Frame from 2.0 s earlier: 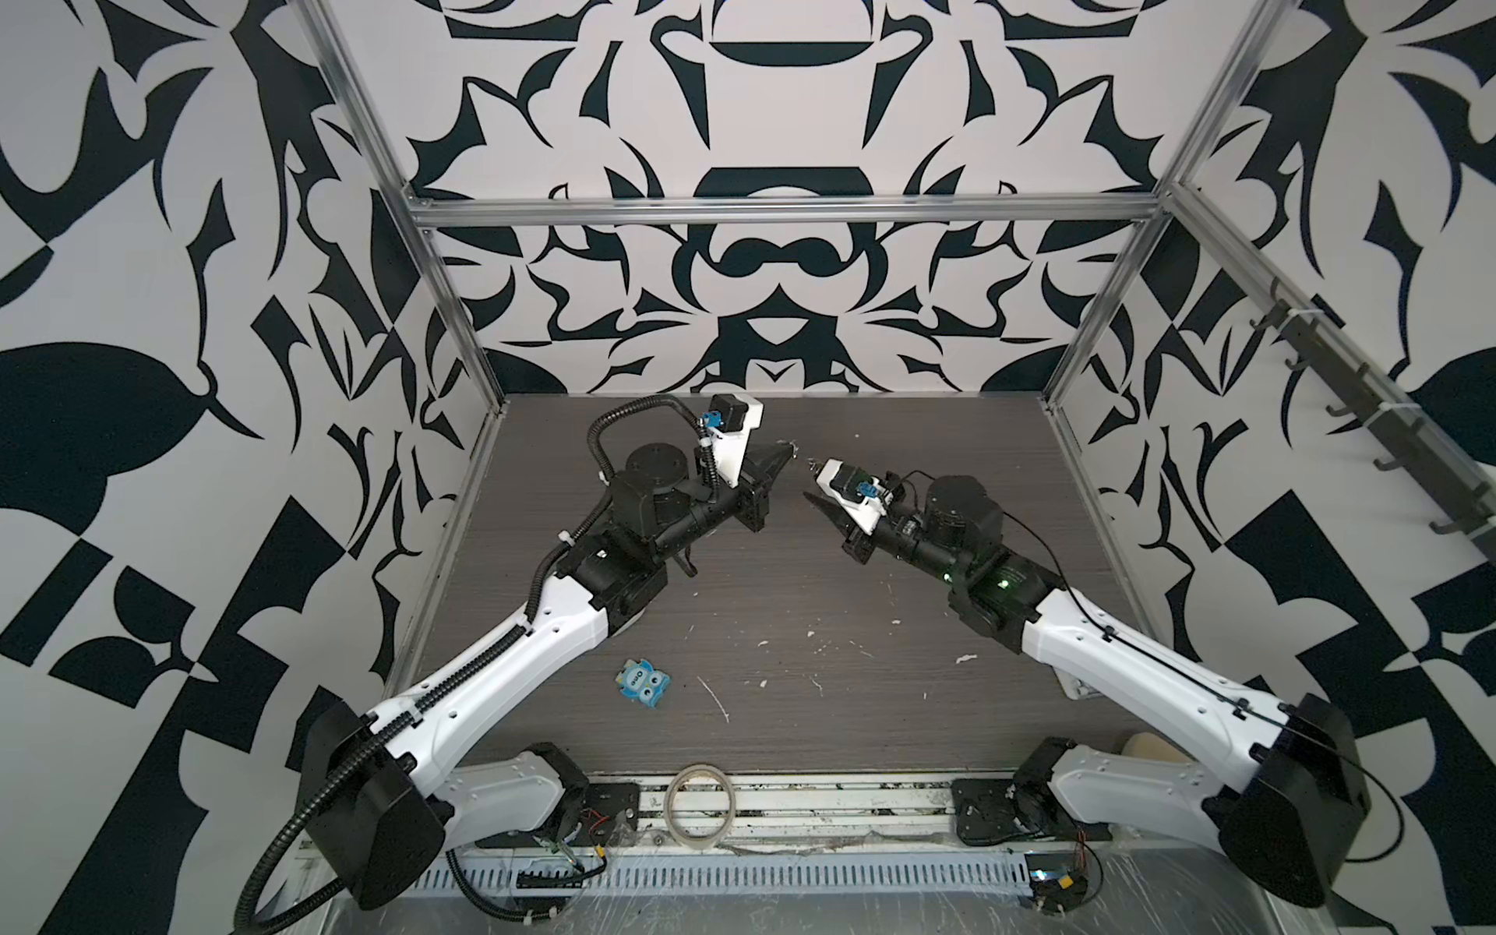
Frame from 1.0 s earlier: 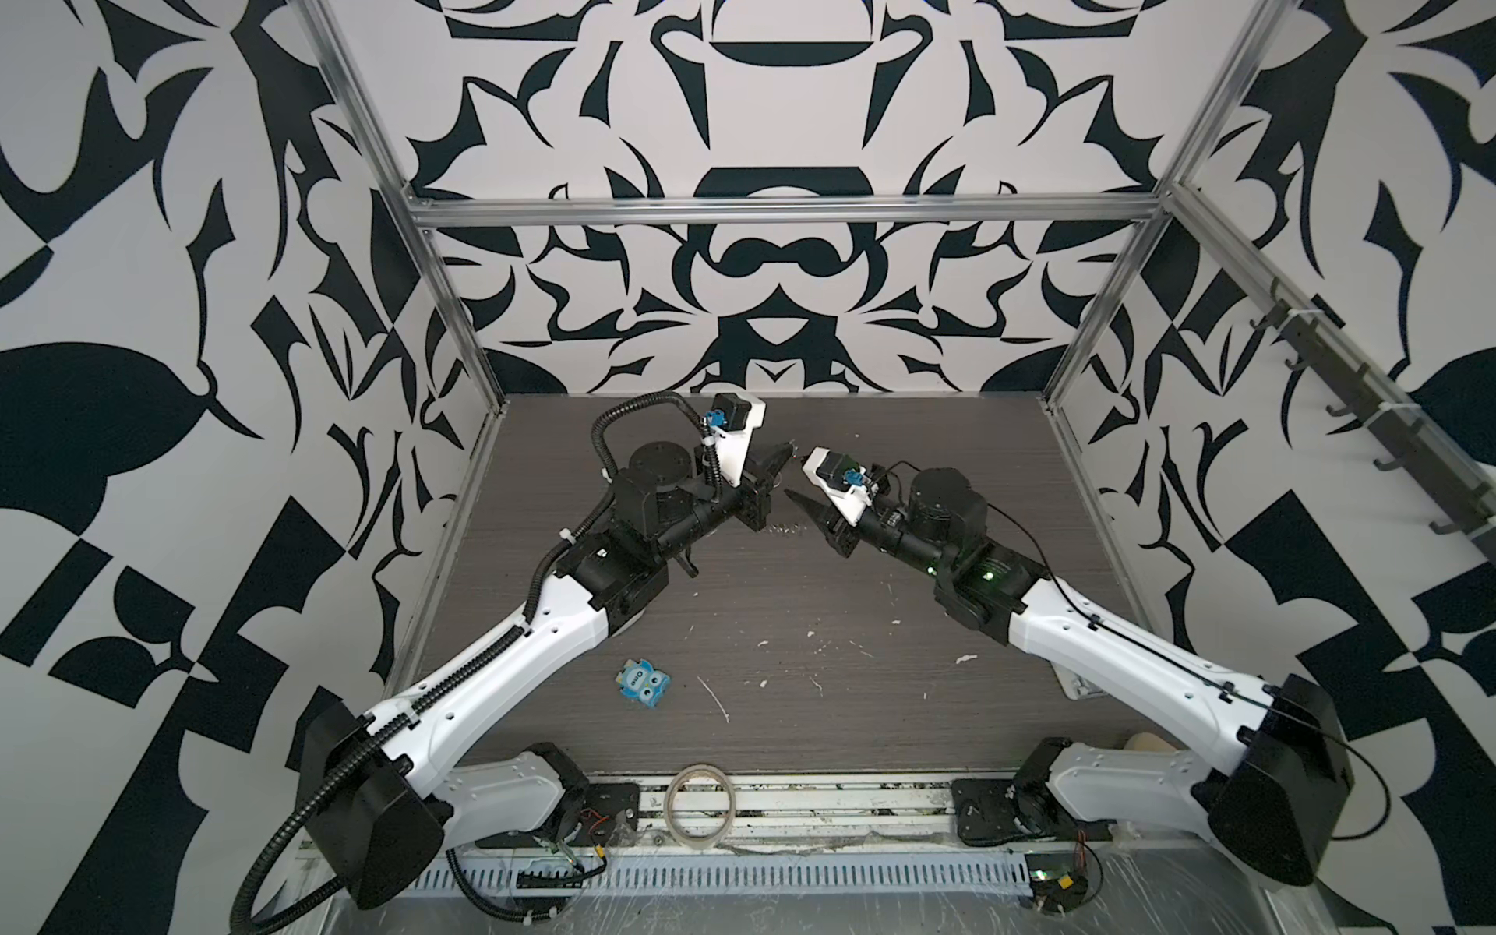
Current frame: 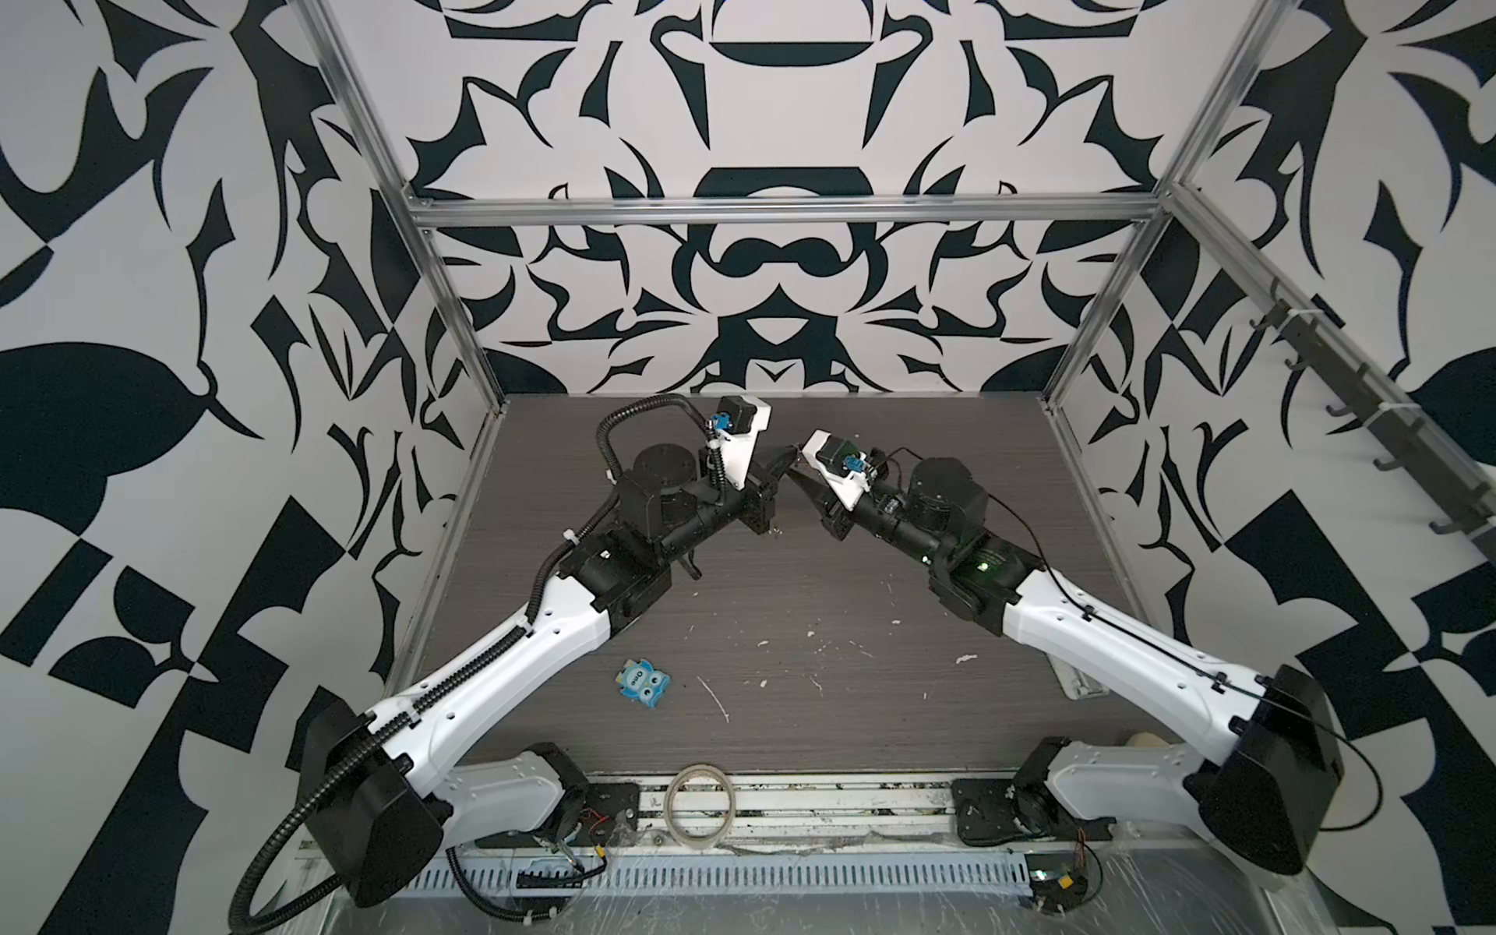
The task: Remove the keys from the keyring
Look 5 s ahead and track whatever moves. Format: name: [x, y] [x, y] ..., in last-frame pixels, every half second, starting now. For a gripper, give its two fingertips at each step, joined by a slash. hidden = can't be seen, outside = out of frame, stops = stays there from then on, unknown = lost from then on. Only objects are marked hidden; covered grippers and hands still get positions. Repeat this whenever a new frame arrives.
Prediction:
large metal keyring disc with small rings: [762, 493] [762, 491] [762, 491] [783, 495] [806, 494] stops
robot's left gripper: [793, 449]/[793, 449] [793, 449]/[793, 449] [793, 449]/[793, 449] [794, 450]/[794, 450] [793, 449]/[793, 449] [782, 448]/[797, 458] [760, 418]/[780, 431] [783, 446]/[796, 454] [791, 452]/[803, 460] stops

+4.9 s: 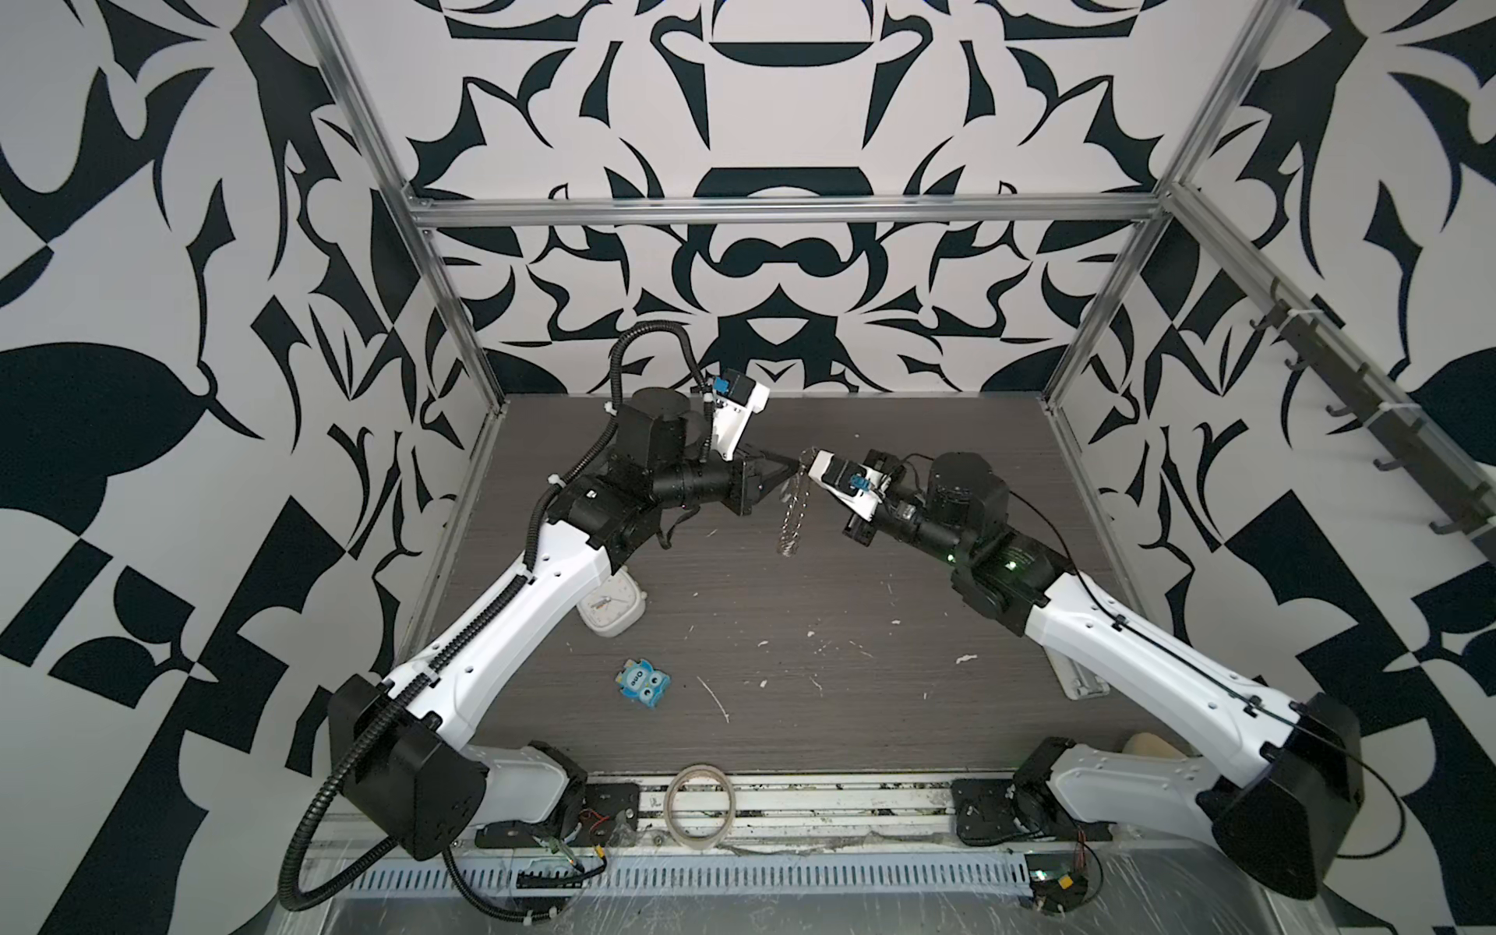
large metal keyring disc with small rings: [797, 503] [795, 493] [821, 504] [847, 515] [910, 551] [947, 567] [920, 561] [911, 557] stops
small key with pale head: [802, 460] [792, 451] [781, 467] [770, 483] [797, 531] [806, 555] stops
robot's left gripper: [796, 465]/[796, 465] [785, 450]/[785, 450] [787, 453]/[787, 453] [764, 461]/[764, 461] [800, 522]/[800, 522] [811, 537]/[811, 537] [806, 558]/[806, 558] [808, 561]/[808, 561] [810, 554]/[810, 554] stops
robot's right gripper: [807, 469]/[807, 469] [806, 456]/[806, 456] [810, 441]/[810, 441] [843, 465]/[843, 465] [934, 519]/[934, 519] [982, 549]/[982, 549] [943, 555]/[943, 555] [933, 512]/[933, 512] [909, 516]/[909, 516] [897, 518]/[907, 514] [895, 492]/[927, 480]

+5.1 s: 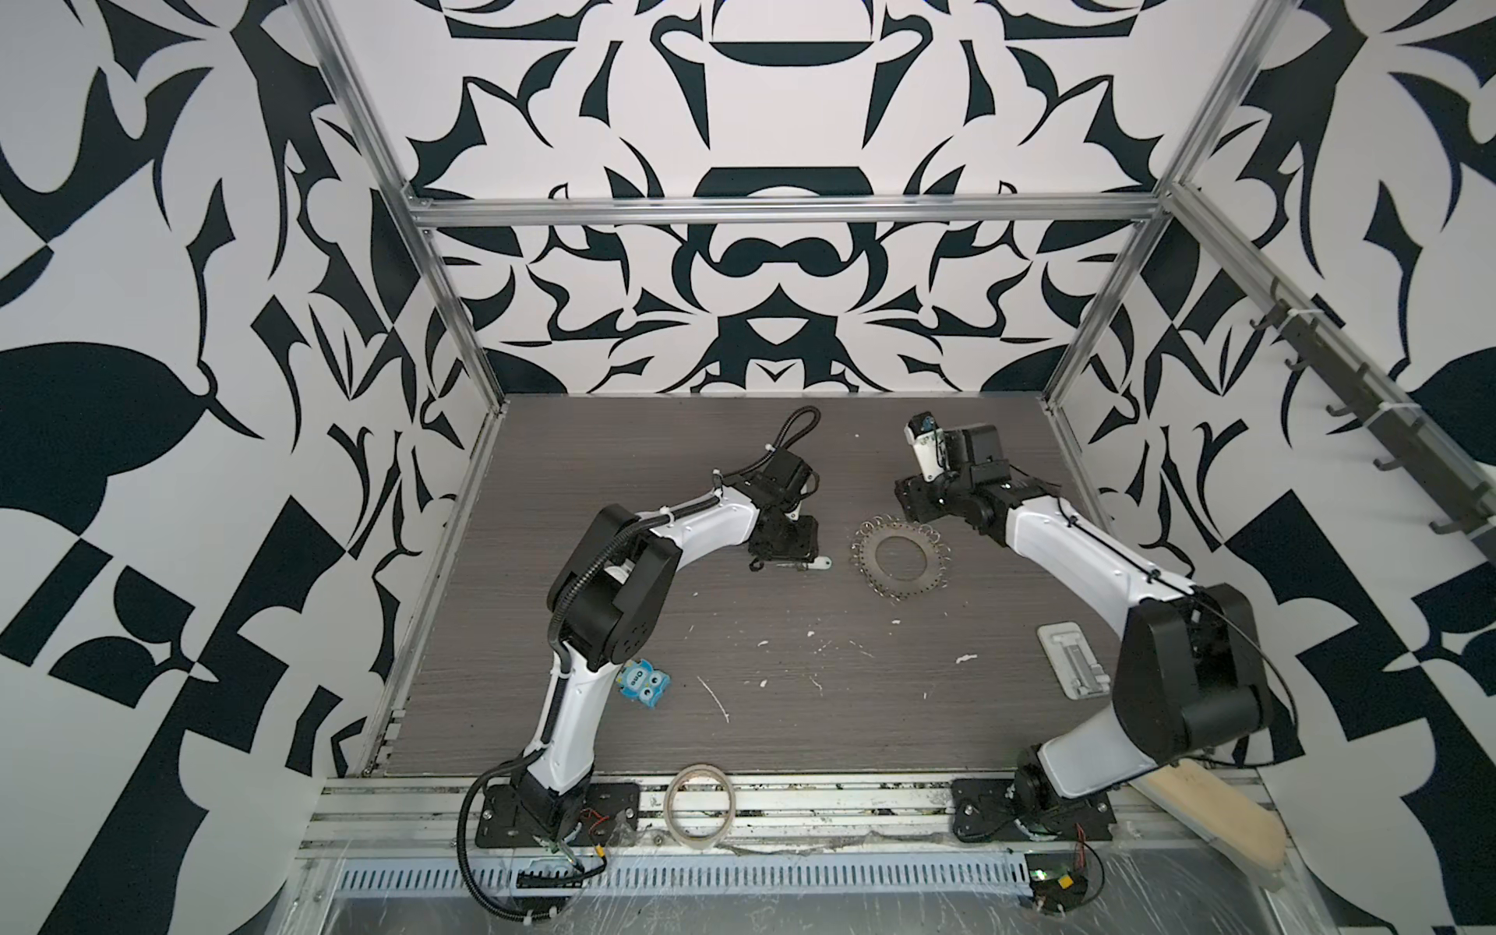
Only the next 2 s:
robot's left gripper: [788, 551]/[816, 552] [704, 461]/[760, 463] [553, 494]/[613, 486] [539, 547]/[597, 537] [530, 535]/[589, 521]
robot's right gripper: [900, 491]/[939, 478] [937, 507]/[997, 499] [949, 560]/[1008, 562] [945, 535]/[1004, 537] [945, 535]/[1004, 537]

